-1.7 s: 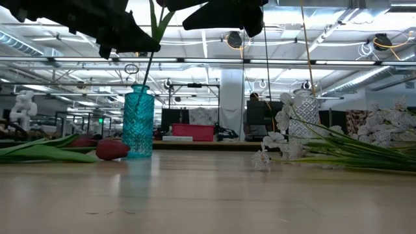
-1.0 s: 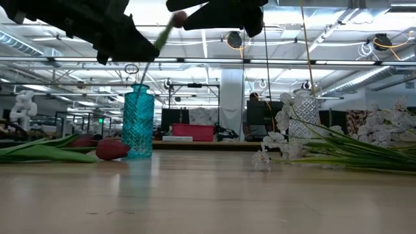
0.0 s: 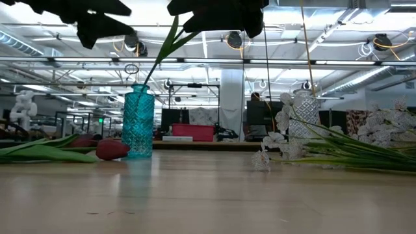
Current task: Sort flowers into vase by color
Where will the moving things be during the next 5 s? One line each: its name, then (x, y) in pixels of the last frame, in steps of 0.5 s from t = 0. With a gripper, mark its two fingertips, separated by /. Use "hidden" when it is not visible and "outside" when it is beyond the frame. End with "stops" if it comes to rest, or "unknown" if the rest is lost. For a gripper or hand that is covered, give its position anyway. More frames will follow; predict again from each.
red tulip: (60, 153) (60, 153) (60, 153) (60, 153) (60, 153) (60, 152) (65, 147) (80, 108) hidden hidden hidden
robot's left gripper: (134, 31)/(131, 14) (88, 57)/(78, 35) (13, 115)/outside outside outside outside outside outside (23, 58)/(22, 57) outside outside
robot's right gripper: (171, 12)/(184, 28) (171, 11)/(184, 27) (171, 11)/(184, 27) (171, 11)/(184, 27) (171, 11)/(184, 27) (171, 11)/(184, 27) (171, 11)/(184, 27) (171, 11)/(185, 27) (177, 12)/(188, 29) outside outside

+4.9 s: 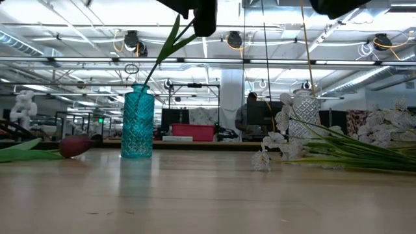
red tulip: hidden hidden hidden (128, 4) (140, 7) (151, 11) (156, 12) (153, 10) (151, 6) (144, 14) (139, 27)
robot's right gripper: outside outside outside outside (148, 14)/(148, 14) (149, 20)/(149, 20) (149, 27)/(149, 27) (145, 21)/(152, 26) outside/(158, 9) outside/(159, 16) outside/(159, 16)

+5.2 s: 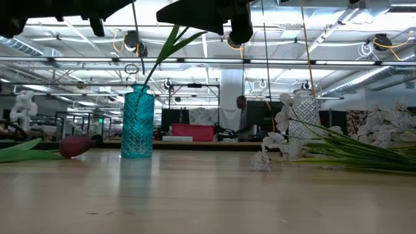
red tulip: (138, 33) (134, 36) (134, 38) (136, 40) (139, 42) (142, 45) (147, 50) (152, 55) stops
robot's left gripper: outside (134, 9)/(134, 9) (134, 14)/(134, 14) (138, 20)/(138, 20) (143, 33)/(143, 32) (145, 41)/(145, 40) (145, 48)/(146, 44) (145, 51)/(146, 44) (149, 32)/(150, 24) (153, 45)/(155, 34) (157, 59)/(160, 51)

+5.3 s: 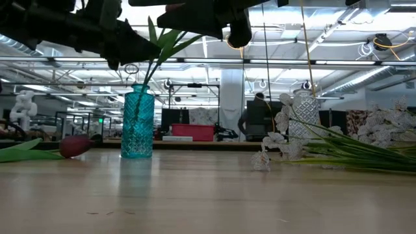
robot's left gripper: (159, 55)/(160, 51) (160, 40)/(161, 39) (159, 45)/(160, 43) (156, 48)/(160, 40) (144, 40)/(145, 27) (125, 34)/(117, 15) (101, 31)/(82, 4) (38, 58)/(9, 16) outside outside outside
robot's right gripper: (135, 2)/(159, 22) (135, 4)/(159, 23) (135, 6)/(160, 25) (136, 9)/(160, 28) (137, 17)/(161, 34) (155, 6)/(176, 24) (224, 6)/(228, 25) (243, 22)/(247, 33) (236, 27)/(244, 34) (230, 31)/(239, 38) (222, 38)/(233, 44)

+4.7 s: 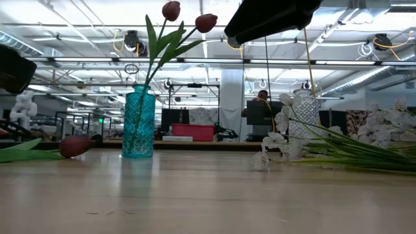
red tulip: (44, 150) (44, 150) (49, 151) (57, 144) (80, 91) (84, 45) hidden hidden hidden hidden hidden
robot's left gripper: outside outside outside outside outside (90, 36)/(89, 36) outside outside outside outside outside
robot's right gripper: (226, 35)/(237, 41) (222, 39)/(233, 44) (222, 39)/(232, 44) (222, 40)/(232, 44) (222, 37)/(232, 46) (190, 11)/(207, 35) outside/(161, 26) outside outside outside outside

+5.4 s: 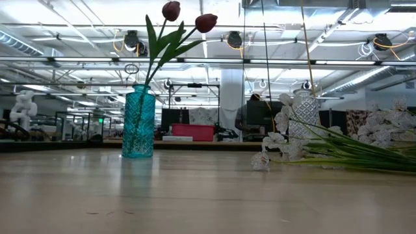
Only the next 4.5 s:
red tulip: hidden hidden hidden (207, 12) (210, 12) (212, 13) hidden hidden hidden (126, 35)
robot's left gripper: outside outside outside outside outside outside outside outside outside (127, 8)/(127, 8)
robot's right gripper: outside outside outside outside outside outside outside outside outside outside/(226, 2)

